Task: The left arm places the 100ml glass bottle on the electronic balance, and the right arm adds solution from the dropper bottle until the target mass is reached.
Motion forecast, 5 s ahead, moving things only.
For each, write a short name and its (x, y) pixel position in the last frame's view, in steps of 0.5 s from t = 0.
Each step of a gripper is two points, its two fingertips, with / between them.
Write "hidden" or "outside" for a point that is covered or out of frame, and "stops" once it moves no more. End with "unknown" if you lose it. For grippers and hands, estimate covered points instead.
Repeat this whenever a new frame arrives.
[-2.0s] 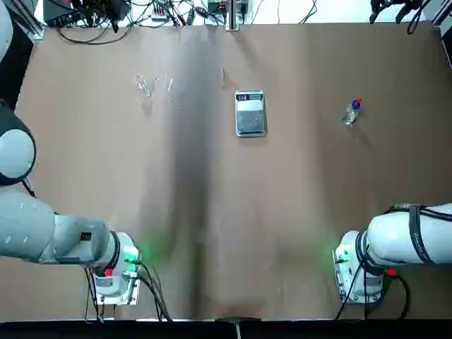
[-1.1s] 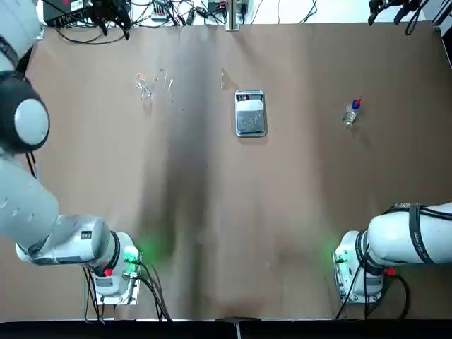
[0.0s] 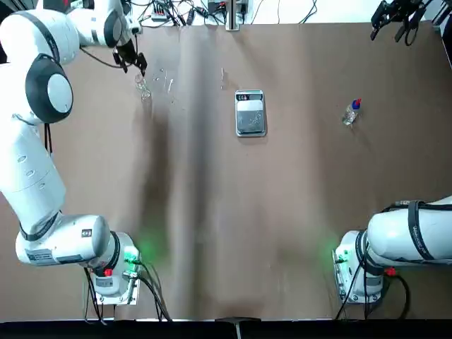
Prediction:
clear glass bottle: (143, 87) (143, 87) (143, 87) (143, 87) (143, 87) (143, 87) (145, 85) (171, 79) (207, 87) (230, 95) (242, 100)
left gripper: (126, 72)/(143, 76) (129, 81)/(146, 84) (131, 81)/(146, 83) (133, 80)/(146, 83) (134, 79)/(146, 82) (135, 78)/(146, 82) (136, 74)/(147, 78) (164, 70)/(175, 72) (201, 82)/(212, 83) (224, 90)/(236, 90) (236, 95)/(248, 95)
right gripper: (372, 40)/(397, 42) (369, 62)/(388, 65) (361, 82)/(376, 85) (359, 90)/(371, 92) (357, 97)/(368, 99) (356, 101)/(365, 103) (357, 102)/(364, 104) stops

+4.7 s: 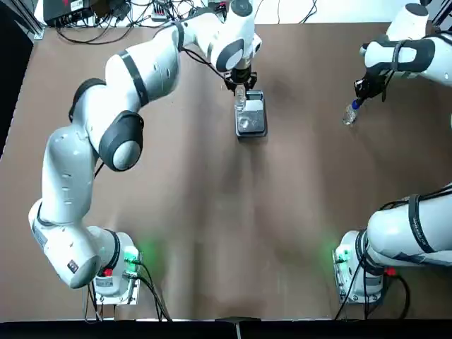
clear glass bottle: (240, 98) (243, 102) (246, 106) (249, 110) (250, 108) stops
dropper with red bulb: (354, 109) (354, 109) (354, 109) (354, 109) (354, 109) (354, 108) (355, 106) (356, 104) (358, 102) (361, 96) (363, 92)
left gripper: (234, 93)/(246, 93) (238, 97)/(250, 97) (241, 100)/(253, 100) (244, 103)/(256, 103) (242, 98)/(259, 97) (240, 93)/(261, 92) outside outside outside (92, 19)/(112, 23) (93, 20)/(114, 24)
right gripper: (357, 102)/(360, 105) (357, 102)/(360, 105) (357, 102)/(360, 105) (357, 102)/(360, 104) (357, 102)/(360, 104) (358, 101)/(361, 103) (359, 99)/(362, 101) (361, 96)/(364, 98) (362, 95)/(365, 96) (365, 89)/(368, 90) (367, 84)/(371, 86)

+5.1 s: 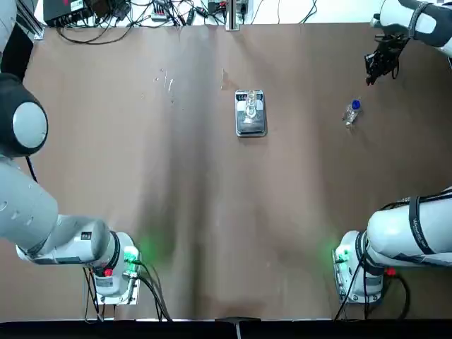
dropper with red bulb: (364, 91) (365, 87) (366, 81) (352, 72) (335, 68) (320, 62) (304, 56) (288, 64) (273, 72) (260, 80) (259, 82)
right gripper: (368, 83)/(371, 85) (369, 79)/(373, 80) (370, 72)/(374, 73) (356, 63)/(360, 64) (340, 59)/(344, 60) (324, 53)/(328, 54) (309, 47)/(312, 48) (292, 55)/(296, 57) (276, 64)/(280, 65) (263, 71)/(267, 73) (262, 74)/(265, 75)

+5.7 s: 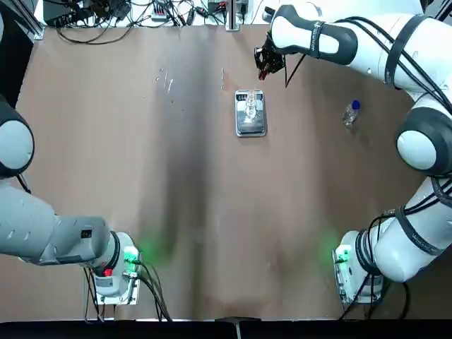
dropper with red bulb: (257, 85) (256, 87) (256, 87) (258, 85) (260, 83) (268, 79) (301, 62) (351, 61) (375, 69) (371, 85) (368, 92)
right gripper: (260, 78)/(263, 79) (258, 79)/(262, 81) (258, 79)/(262, 81) (261, 77)/(264, 78) (264, 75)/(267, 76) (272, 70)/(275, 71) (304, 53)/(307, 54) (354, 51)/(358, 53) (380, 59)/(383, 60) (377, 76)/(380, 77) (373, 84)/(377, 85)

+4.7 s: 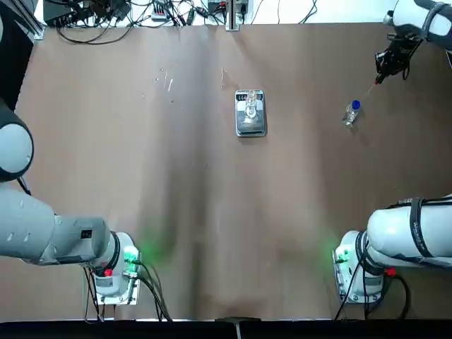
dropper with red bulb: (370, 90) (366, 92) (364, 94) (364, 94) (364, 95) (363, 97) (362, 97) (362, 98) (361, 99) stops
right gripper: (376, 82)/(379, 83) (372, 84)/(376, 86) (369, 86)/(373, 88) (369, 87)/(373, 88) (369, 88)/(372, 89) (368, 90)/(371, 91) (367, 90)/(370, 92) (367, 91)/(369, 92) (366, 91)/(369, 93) stops

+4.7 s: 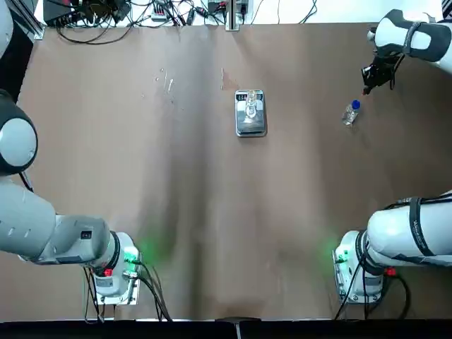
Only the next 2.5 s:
dropper with red bulb: (359, 101) (359, 102) (358, 102) (355, 108) stops
right gripper: (364, 93)/(367, 95) (363, 94)/(366, 95) (362, 95)/(365, 96) (359, 95)/(368, 96) (360, 85)/(374, 86) (364, 59)/(383, 60)

